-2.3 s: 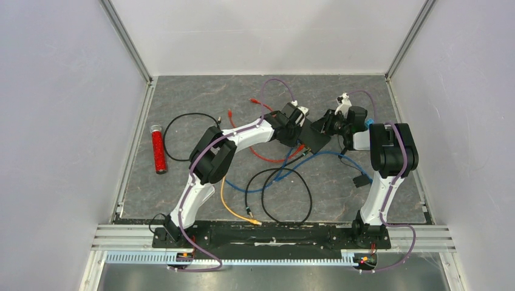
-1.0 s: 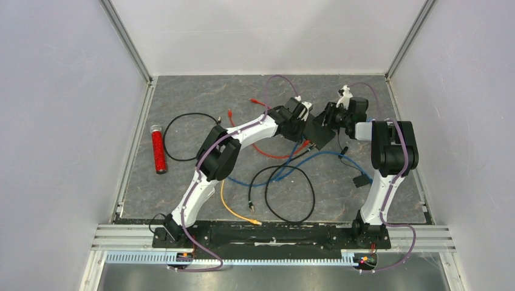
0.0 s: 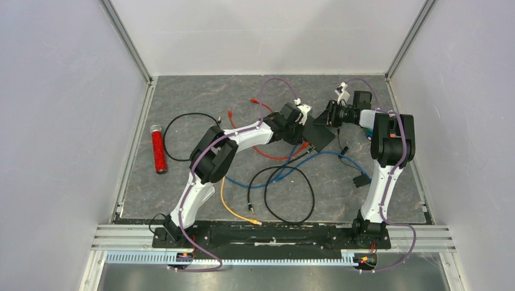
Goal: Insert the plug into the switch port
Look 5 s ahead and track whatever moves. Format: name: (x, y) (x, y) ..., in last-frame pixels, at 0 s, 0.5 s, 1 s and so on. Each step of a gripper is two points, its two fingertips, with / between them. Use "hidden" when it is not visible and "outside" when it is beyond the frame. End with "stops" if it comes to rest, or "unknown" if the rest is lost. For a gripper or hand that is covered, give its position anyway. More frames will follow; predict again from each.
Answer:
red ethernet cable: (253, 119) (253, 119) (253, 119) (253, 119) (253, 119) (253, 119) (253, 119) (253, 119) (253, 119) (269, 115) (281, 116)
red ethernet cable: (278, 141) (281, 139) (282, 138) (282, 137) (282, 137) (282, 137) (282, 137) (282, 137) (282, 137) (286, 137) (288, 136)
robot's left gripper: (301, 142)/(301, 142) (306, 140)/(306, 140) (296, 132)/(307, 137) (262, 119)/(279, 126) (218, 146)/(237, 155) (211, 149)/(229, 158) (212, 151)/(229, 159) (206, 148)/(225, 155) (205, 148)/(224, 154) (207, 147)/(225, 154) (213, 147)/(231, 154)
robot's right gripper: (314, 123)/(318, 124) (317, 121)/(321, 121) (327, 100)/(335, 103) (338, 127)/(346, 134) (309, 136)/(318, 137) (273, 132)/(282, 131) (262, 112)/(271, 110) (259, 104)/(268, 99) (270, 108)/(274, 107) (294, 109)/(294, 109) (299, 100)/(299, 100)

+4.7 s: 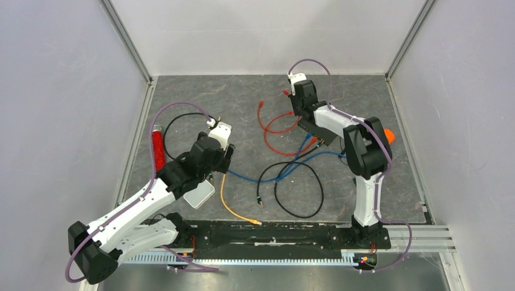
red ethernet cable: (281, 114) (282, 118) (282, 118) (282, 118) (284, 112) (295, 87) (287, 89) (284, 91) (291, 79) (285, 85) (286, 92)
robot's left gripper: (210, 149)/(227, 156) (218, 148)/(235, 154) (215, 148)/(232, 155) (214, 148)/(231, 155) (213, 148)/(230, 155) (217, 144)/(235, 151) (224, 118)/(242, 124) (240, 106)/(257, 111) (242, 118)/(258, 122) (258, 133)/(272, 136) (267, 133)/(274, 134)
robot's right gripper: (300, 106)/(300, 106) (299, 103)/(303, 102) (296, 130)/(307, 133) (294, 127)/(301, 130) (295, 123)/(295, 124) (311, 89)/(311, 89) (306, 86)/(306, 86) (300, 92)/(301, 92) (314, 68)/(314, 68) (307, 72)/(308, 72) (307, 84)/(307, 84)

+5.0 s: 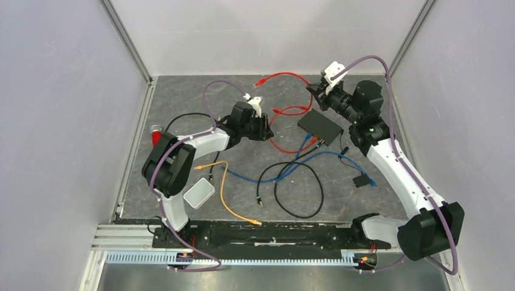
red ethernet cable: (286, 92) (300, 89) (316, 84) (302, 93) (288, 117) (286, 119) (281, 122) (266, 130) (264, 140) (262, 143) (256, 142)
robot's left gripper: (265, 133)/(272, 134) (258, 137)/(265, 137) (253, 139)/(261, 139) (249, 112)/(263, 112) (259, 105)/(271, 102) (272, 100)/(282, 95) (276, 98)/(281, 94) (278, 104)/(278, 104) (280, 125)/(280, 125) (281, 132)/(281, 132) (278, 131)/(278, 132)
robot's right gripper: (310, 84)/(310, 84) (324, 80)/(324, 80) (341, 78)/(341, 77) (323, 95)/(324, 95) (310, 123)/(310, 123) (307, 123)/(307, 123) (301, 128)/(302, 128) (287, 136)/(302, 128) (283, 111)/(292, 105) (280, 120)/(286, 118) (273, 118)/(278, 117)

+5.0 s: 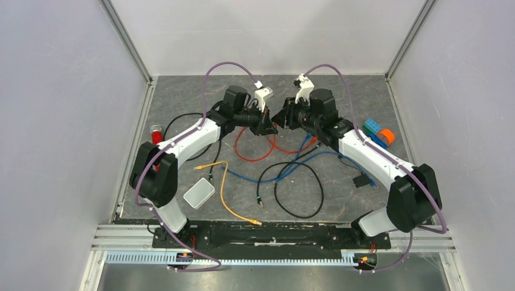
red ethernet cable: (255, 141) (252, 142) (252, 142) (255, 143) (261, 147) (268, 149) (275, 149) (275, 152) (275, 153) (268, 150) (257, 145)
robot's left gripper: (277, 132)/(277, 132) (273, 133)/(273, 133) (274, 133)/(274, 133) (269, 131)/(274, 134) (280, 110)/(283, 116) (294, 109)/(295, 116) (302, 113)/(303, 120) (302, 116)/(302, 124) (304, 121)/(303, 129) (305, 128)/(305, 129) (298, 118)/(298, 118)
robot's right gripper: (273, 118)/(278, 117) (270, 121)/(275, 120) (271, 123)/(275, 122) (284, 121)/(284, 121) (314, 102)/(314, 101) (307, 112)/(307, 112) (305, 114)/(305, 114) (305, 118)/(305, 117) (304, 116)/(304, 116) (304, 115)/(304, 115) (308, 110)/(309, 105)

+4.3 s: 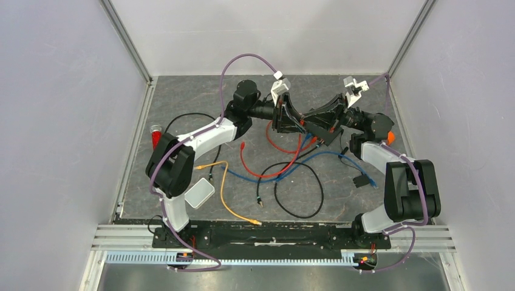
red ethernet cable: (273, 153) (262, 148) (252, 142) (265, 143) (282, 144) (291, 144) (290, 145) (290, 146) (291, 147) (291, 149) (295, 150)
robot's left gripper: (306, 124)/(305, 130) (303, 126)/(303, 126) (278, 111)/(278, 111) (286, 125)/(286, 125) (290, 135)/(290, 135) (293, 136)/(293, 136) (292, 137)/(292, 137) (287, 137)/(287, 137) (291, 126)/(291, 126) (290, 132)/(290, 132) (291, 131)/(291, 131)
robot's right gripper: (304, 116)/(304, 115) (304, 113)/(304, 113) (317, 103)/(323, 95) (336, 93)/(346, 93) (330, 101)/(337, 102) (320, 113)/(327, 114) (319, 113)/(325, 114) (317, 115)/(324, 117) (296, 119)/(300, 121) (291, 115)/(294, 116) (291, 121)/(295, 122)

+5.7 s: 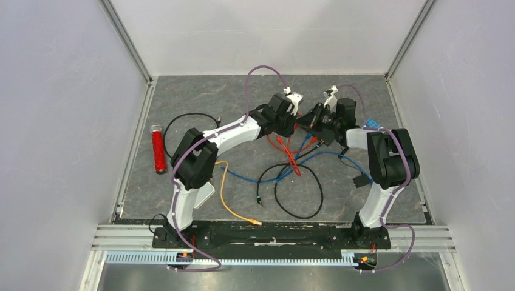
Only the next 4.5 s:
red ethernet cable: (290, 150) (298, 150) (301, 152) (306, 150) (308, 147) (311, 147) (310, 150) stops
robot's left gripper: (291, 131)/(293, 132) (294, 131)/(294, 131) (295, 130)/(296, 130) (296, 130)/(296, 130) (290, 136)/(290, 136) (293, 138)/(293, 138) (292, 140)/(292, 140) (290, 145)/(290, 145) stops
robot's right gripper: (296, 122)/(296, 122) (297, 121)/(297, 121) (298, 120)/(298, 120) (300, 118)/(303, 120) (322, 97)/(330, 100) (320, 110)/(326, 112) (314, 113)/(318, 114) (309, 117)/(312, 117) stops

